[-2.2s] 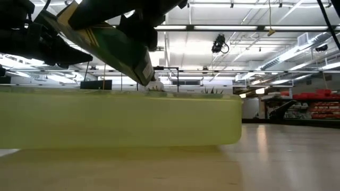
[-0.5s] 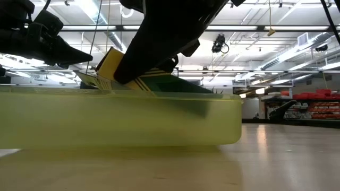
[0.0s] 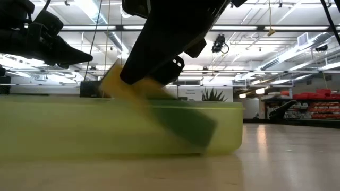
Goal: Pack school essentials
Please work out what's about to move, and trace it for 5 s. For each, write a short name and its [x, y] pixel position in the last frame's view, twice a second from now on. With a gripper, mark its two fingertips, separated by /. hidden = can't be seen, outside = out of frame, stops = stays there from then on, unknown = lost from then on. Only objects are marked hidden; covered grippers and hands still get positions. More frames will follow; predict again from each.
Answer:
yellow and green crayon box: [157, 109] [147, 134] stops
robot's left gripper: [92, 59]/[92, 58] [92, 59]/[92, 58] [92, 59]/[92, 59] [92, 57]/[92, 57] [92, 57]/[92, 55] [88, 74]/[88, 73] [86, 83]/[87, 83] [88, 81]/[89, 80] [66, 95]/[80, 94] [65, 107]/[83, 107] [74, 104]/[90, 103]
robot's right gripper: [128, 76]/[132, 99] [136, 71]/[140, 95] [129, 39]/[138, 72] [150, 15]/[161, 37] [180, 21]/[190, 29] [207, 19]/[216, 23] [220, 18]/[229, 18] [238, 13]/[246, 15] [242, 20]/[250, 21] stops

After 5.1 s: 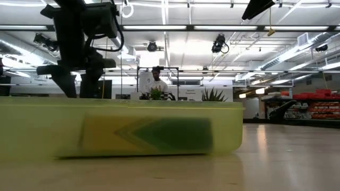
green-handled scissors: hidden hidden hidden hidden hidden hidden hidden hidden hidden [101, 80] [105, 72]
robot's left gripper: [76, 101]/[92, 101] [77, 111]/[90, 112] [77, 120]/[89, 122] [76, 124]/[86, 127] [78, 124]/[86, 126] [82, 121]/[89, 123] [84, 117]/[91, 119] [84, 116]/[91, 118] [84, 108]/[90, 110] [101, 90]/[107, 91] [116, 73]/[122, 71]

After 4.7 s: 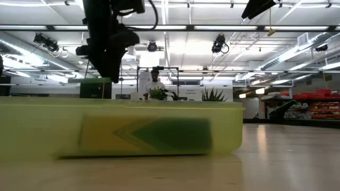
green-handled scissors: [101, 80] [108, 67] [120, 58] [98, 71] [97, 92] [96, 105] hidden hidden hidden hidden hidden
robot's left gripper: [109, 81]/[115, 81] [117, 73]/[123, 70] [131, 67]/[134, 62] [120, 82]/[125, 78] [115, 96]/[119, 94] [117, 110]/[119, 111] [117, 109]/[120, 111] [128, 85]/[129, 82] [124, 75]/[121, 75] [109, 80]/[107, 80] [96, 84]/[94, 84]
robot's right gripper: [243, 18]/[249, 19] [242, 21]/[250, 21] [240, 19]/[248, 20] [240, 19]/[246, 20] [237, 16]/[244, 19] [236, 16]/[243, 18] [236, 15]/[243, 18] [236, 15]/[242, 18] [236, 15]/[242, 18] [234, 13]/[240, 17] [234, 13]/[240, 17]

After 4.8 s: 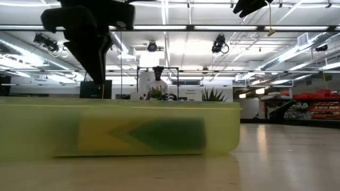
robot's left gripper: [103, 82]/[101, 83] [86, 86]/[84, 87] [73, 94]/[71, 95] [65, 103]/[63, 104] [63, 112]/[62, 112] [53, 115]/[56, 114] [60, 114]/[63, 112] [75, 111]/[78, 109] [74, 123]/[75, 123] [69, 129]/[70, 129] [70, 129]/[70, 129]

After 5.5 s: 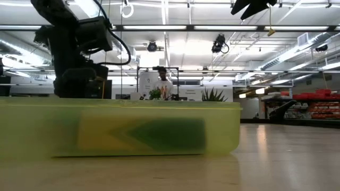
robot's left gripper: [81, 119]/[81, 119] [85, 113]/[86, 113] [92, 114]/[93, 114] [84, 107]/[85, 107] [76, 105]/[76, 104] [76, 105]/[76, 105] [75, 112]/[75, 112] [78, 120]/[77, 121] [79, 127]/[79, 127] [78, 130]/[78, 130] [83, 125]/[83, 125]

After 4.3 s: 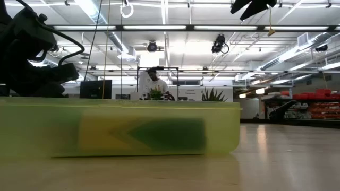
yellow and green crayon box: [142, 134] [145, 135] [148, 135] stops
robot's left gripper: [77, 129]/[78, 130] [80, 128]/[80, 128] [87, 121]/[87, 121] [90, 119]/[90, 119] [79, 113]/[79, 113] [70, 118]/[69, 116] [66, 118]/[67, 115] [76, 113]/[75, 111] [75, 114]/[75, 113] [68, 124]/[67, 125] [58, 133]/[58, 133]
robot's right gripper: [232, 13]/[241, 20] [232, 13]/[241, 20] [232, 13]/[241, 20] [230, 12]/[238, 20] [202, 27]/[208, 37] [170, 43]/[177, 53] [151, 61]/[158, 70] [137, 59]/[144, 66] [137, 56]/[143, 64] [133, 49]/[138, 58] [127, 30]/[134, 42]

